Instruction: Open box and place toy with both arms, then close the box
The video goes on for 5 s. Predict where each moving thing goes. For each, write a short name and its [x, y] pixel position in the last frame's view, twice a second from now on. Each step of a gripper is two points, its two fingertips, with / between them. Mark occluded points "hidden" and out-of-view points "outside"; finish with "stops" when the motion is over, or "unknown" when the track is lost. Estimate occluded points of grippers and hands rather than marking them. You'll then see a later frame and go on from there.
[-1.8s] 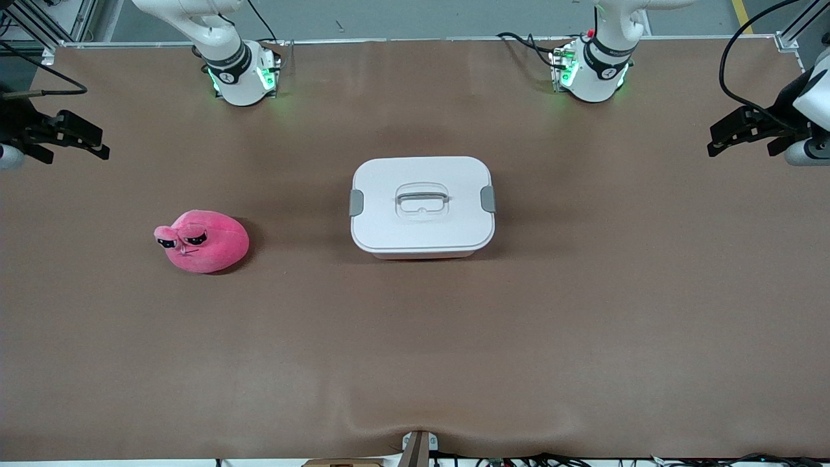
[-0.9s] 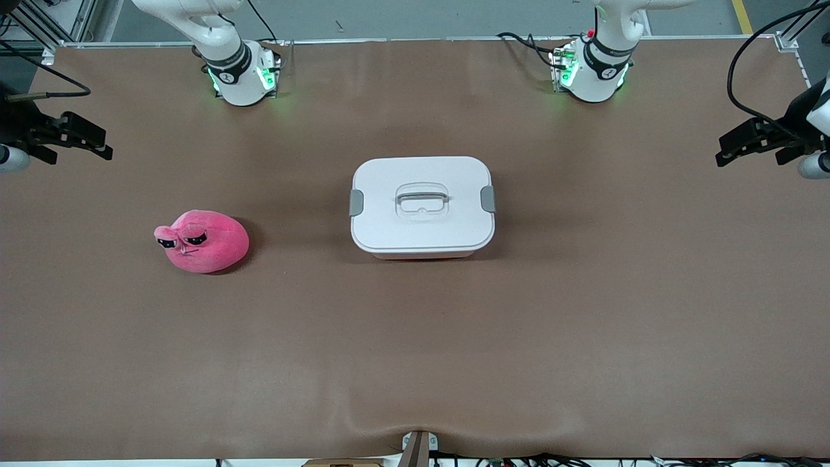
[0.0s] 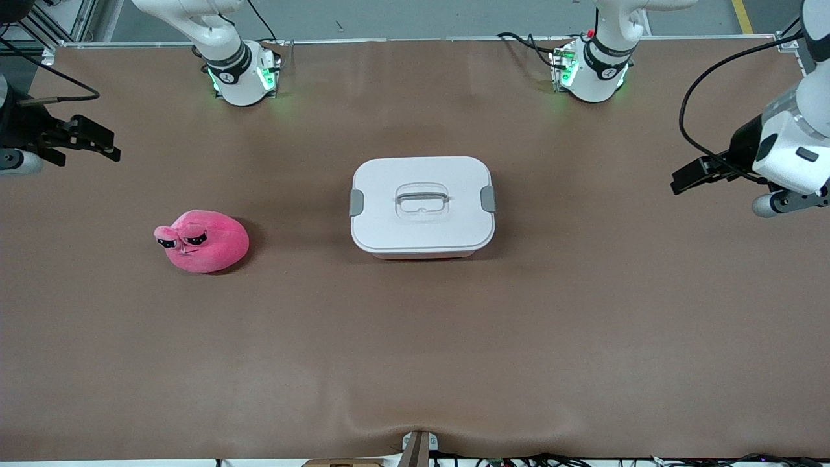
robot's left gripper: [677, 190]/[725, 177] [645, 197]/[685, 171] [593, 207]/[621, 172] [540, 202]/[558, 161] [496, 208]/[508, 167] [457, 204]/[465, 164] [435, 208]/[438, 170] [428, 218]/[429, 181] [413, 213]/[413, 178] [420, 214]/[418, 179] [426, 209]/[424, 176]
robot's right gripper: [66, 161]/[117, 156] [92, 181]/[140, 174] [115, 202]/[160, 190] [130, 212]/[171, 193] [139, 220]/[173, 191] [154, 233]/[175, 197] [171, 252]/[180, 213] [181, 257]/[185, 219] [189, 256]/[191, 219] [194, 249]/[195, 225] [196, 241]/[196, 235]

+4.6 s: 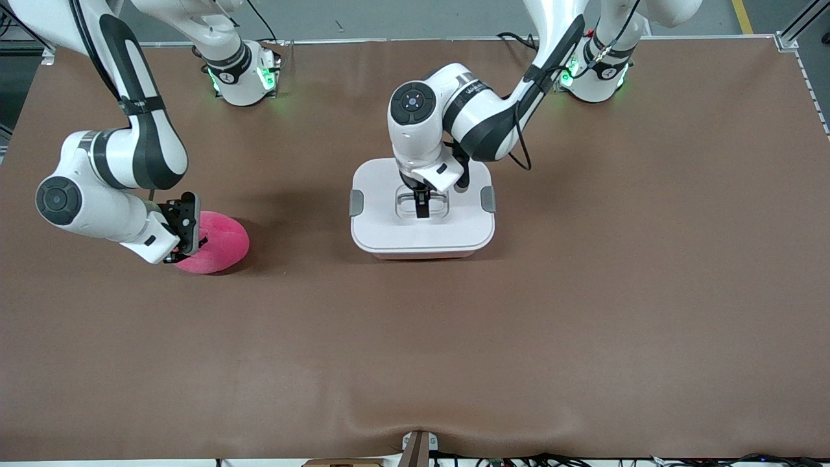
pink plush toy: [204, 241] [208, 247] [211, 253] [214, 260] [213, 267] [213, 274] [237, 263] [274, 236] [339, 201] [354, 188] [361, 187]
white box lid with handle: [423, 204] [423, 204] [423, 204] [423, 203] [422, 201] [422, 199] [436, 199] [479, 207] [526, 211] [558, 211] [582, 213]
robot's left gripper: [423, 213]/[421, 178] [425, 208]/[424, 178] [423, 206]/[422, 183] [422, 197]/[422, 194] [422, 198]/[422, 195] [422, 196]/[422, 193] [431, 189]/[431, 186] [478, 200]/[477, 197] [527, 205]/[527, 202] [562, 206]/[561, 203] [595, 210]/[595, 207]
robot's right gripper: [195, 246]/[195, 229] [196, 241]/[196, 236] [193, 246]/[193, 241] [200, 255]/[199, 249] [197, 260]/[195, 255] [200, 263]/[197, 259] [231, 244]/[226, 240] [272, 215]/[266, 212] [343, 172]/[337, 171] [360, 157]/[355, 156] [369, 158]/[363, 157]

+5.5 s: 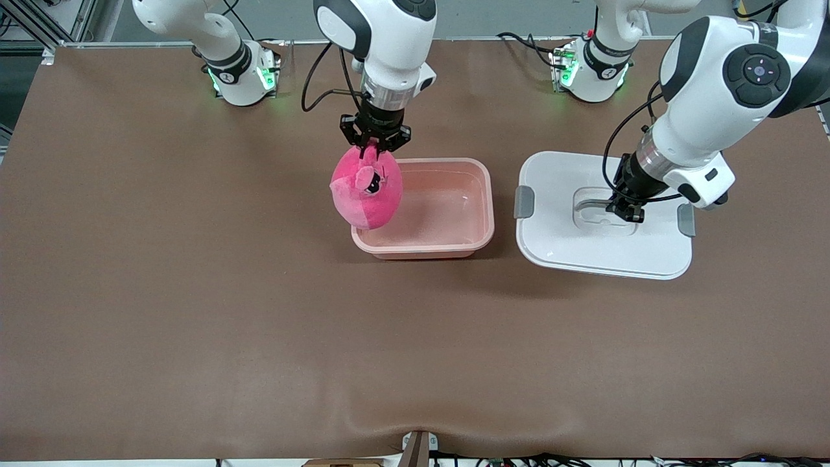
pink plush toy: [367, 187] [392, 199] [417, 211] [427, 215] [431, 215] [434, 214] [434, 214] [434, 214] hidden hidden hidden
white box lid with handle: [604, 214] [606, 215] [608, 215] [598, 213] [583, 208] [567, 204] [527, 202] [495, 207] [460, 208] [441, 202] [433, 203]
robot's left gripper: [610, 210]/[610, 207] [617, 212]/[617, 209] [615, 211]/[615, 208] [613, 211]/[613, 208] [611, 210]/[610, 207] [577, 202]/[577, 199] [530, 198]/[530, 195] [498, 203]/[498, 200] [461, 202]/[460, 199] [442, 198]/[442, 195] [434, 197]/[434, 195]
robot's right gripper: [372, 157]/[363, 156] [387, 136]/[344, 126] [359, 143]/[314, 124] [284, 193]/[257, 154] [179, 228]/[182, 180] [103, 215]/[126, 170] [79, 181]/[118, 150] [59, 163]/[106, 149] [62, 153]/[110, 148] [57, 155]/[104, 159] [38, 162]/[88, 168]

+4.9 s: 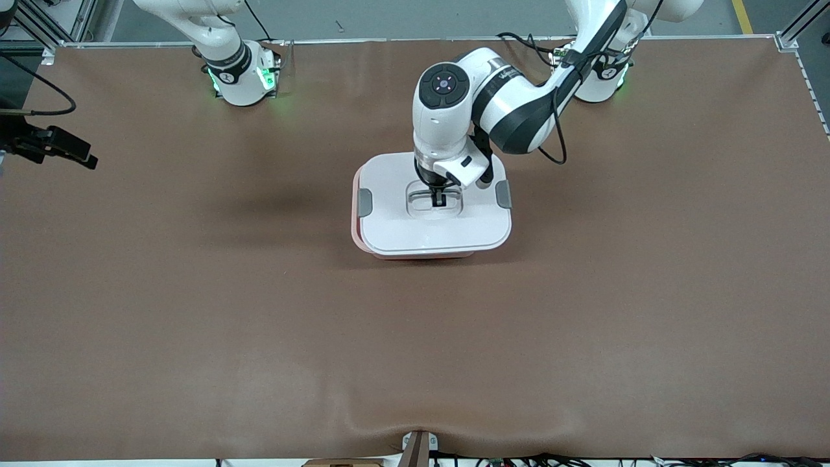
robot's left gripper: [435, 198]/[435, 195] [426, 195]/[426, 192] [425, 195]/[425, 192] [423, 197]/[423, 194] [422, 197]/[422, 195] [422, 200]/[422, 197] [422, 200]/[422, 197] [422, 205]/[422, 193] [420, 216]/[420, 182] [444, 223]/[450, 186] [489, 231]/[502, 193]

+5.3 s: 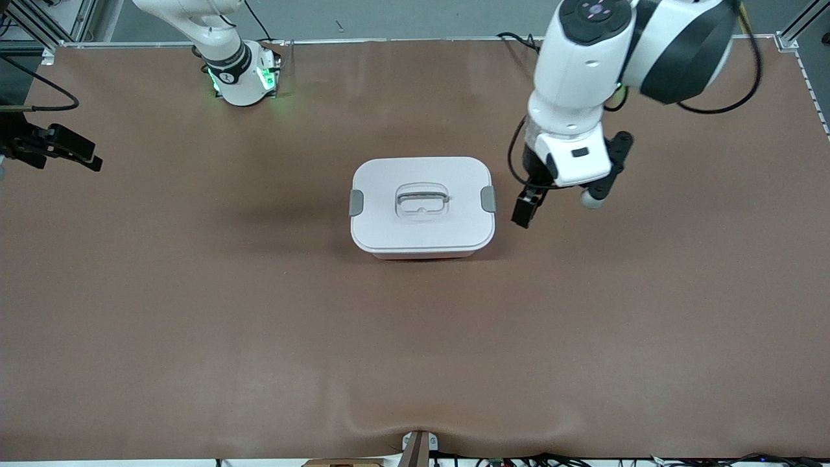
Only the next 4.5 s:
robot's left gripper: [522, 225]/[543, 188] [582, 221]/[613, 186] [632, 208]/[675, 179] [671, 196]/[724, 180] [699, 182]/[754, 177] [701, 172]/[752, 168] [712, 151]/[764, 147] stops

